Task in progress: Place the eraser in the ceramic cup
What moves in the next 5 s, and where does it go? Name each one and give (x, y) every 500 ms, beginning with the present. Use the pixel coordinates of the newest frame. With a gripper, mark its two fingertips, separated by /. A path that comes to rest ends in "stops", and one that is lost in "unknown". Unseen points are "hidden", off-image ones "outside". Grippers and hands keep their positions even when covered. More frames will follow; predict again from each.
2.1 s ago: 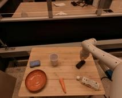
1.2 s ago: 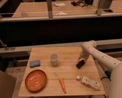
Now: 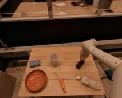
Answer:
black rectangular eraser: (80, 64) (80, 64) (80, 64) (79, 64) (79, 64) (79, 64) (79, 64) (79, 64) (81, 64) (81, 62) (79, 58)
robot's right gripper: (86, 61)/(77, 59) (84, 60)/(78, 59) (85, 61)/(77, 60) (84, 61)/(78, 60) (83, 59)/(80, 58) (85, 61)/(76, 59) (83, 59)/(78, 58) (84, 62)/(76, 60) (82, 60)/(78, 60) (81, 58)/(79, 58) (80, 54)/(78, 54)

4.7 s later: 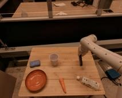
black rectangular eraser: (81, 60) (79, 57) (75, 54) (69, 52) (64, 51) (61, 50) (58, 50) (57, 51) (56, 51) (56, 52) (55, 53)
robot's right gripper: (81, 56)/(79, 56) (78, 53)/(76, 53) (73, 49)/(72, 49) (66, 47)/(65, 47) (62, 46)/(61, 47) (59, 46)/(57, 46) (57, 46)/(54, 47) (56, 47)/(52, 48) (55, 47)/(51, 48) (55, 47)/(51, 49) (55, 48)/(50, 50)

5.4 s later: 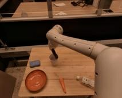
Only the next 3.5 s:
black rectangular eraser: (55, 53) (54, 57) (54, 58) stops

